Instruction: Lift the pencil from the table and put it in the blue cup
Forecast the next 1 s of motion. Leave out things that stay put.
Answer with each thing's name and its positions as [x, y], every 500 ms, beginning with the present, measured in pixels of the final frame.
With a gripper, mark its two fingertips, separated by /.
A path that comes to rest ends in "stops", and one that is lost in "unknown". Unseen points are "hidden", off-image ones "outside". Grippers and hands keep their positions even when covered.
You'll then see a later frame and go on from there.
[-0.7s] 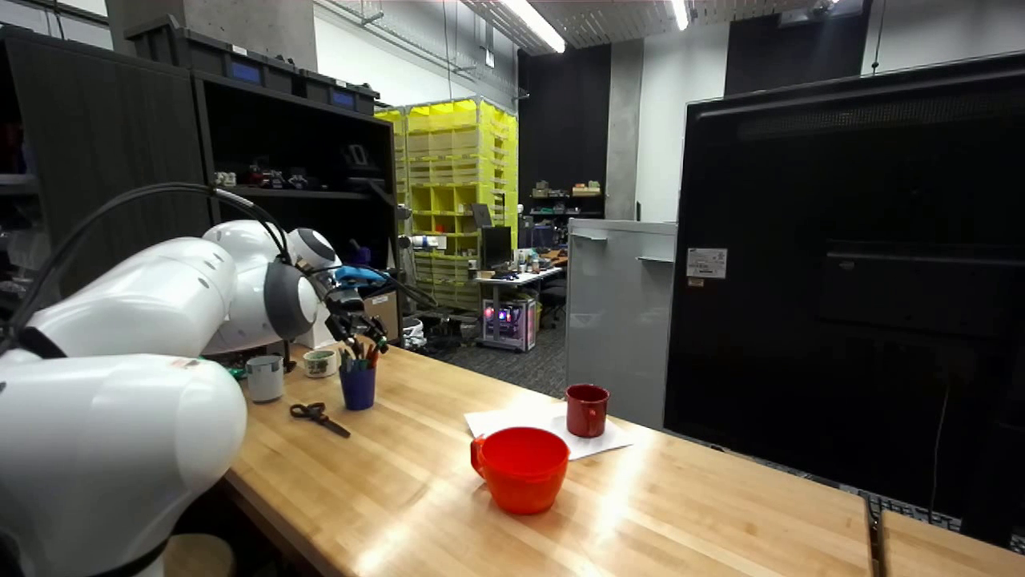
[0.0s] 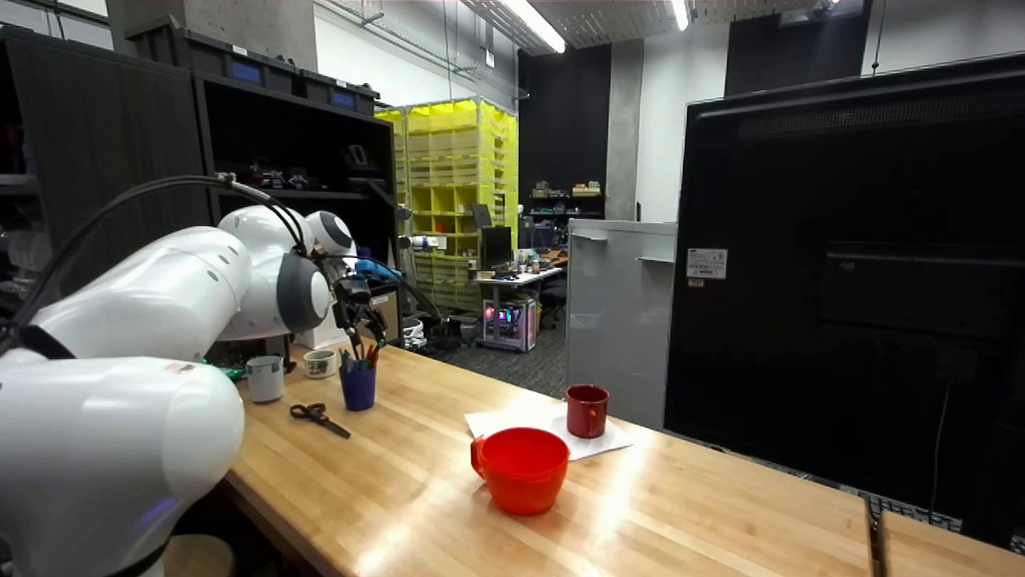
gripper: [383, 346]/[359, 344] [393, 324]/[371, 324] [412, 311]/[392, 314]

